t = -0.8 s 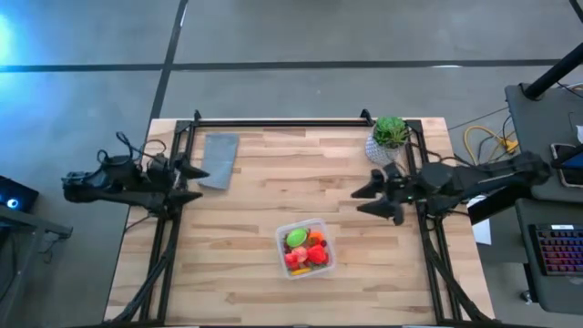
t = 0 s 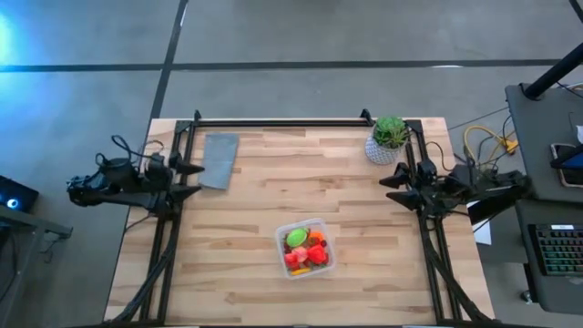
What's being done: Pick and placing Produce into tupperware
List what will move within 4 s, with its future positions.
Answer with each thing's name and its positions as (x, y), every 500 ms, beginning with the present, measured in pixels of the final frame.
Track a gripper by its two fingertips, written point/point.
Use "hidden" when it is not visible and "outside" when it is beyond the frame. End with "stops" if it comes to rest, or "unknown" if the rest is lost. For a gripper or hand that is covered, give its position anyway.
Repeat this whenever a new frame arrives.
robot's left gripper: (208, 170)/(206, 187) (222, 178)/(220, 194) (228, 183)/(228, 197) (227, 179)/(230, 192) stops
robot's right gripper: (384, 194)/(378, 182) (382, 197)/(376, 185) (379, 200)/(372, 187) (373, 202)/(369, 189) (368, 198)/(367, 185) stops

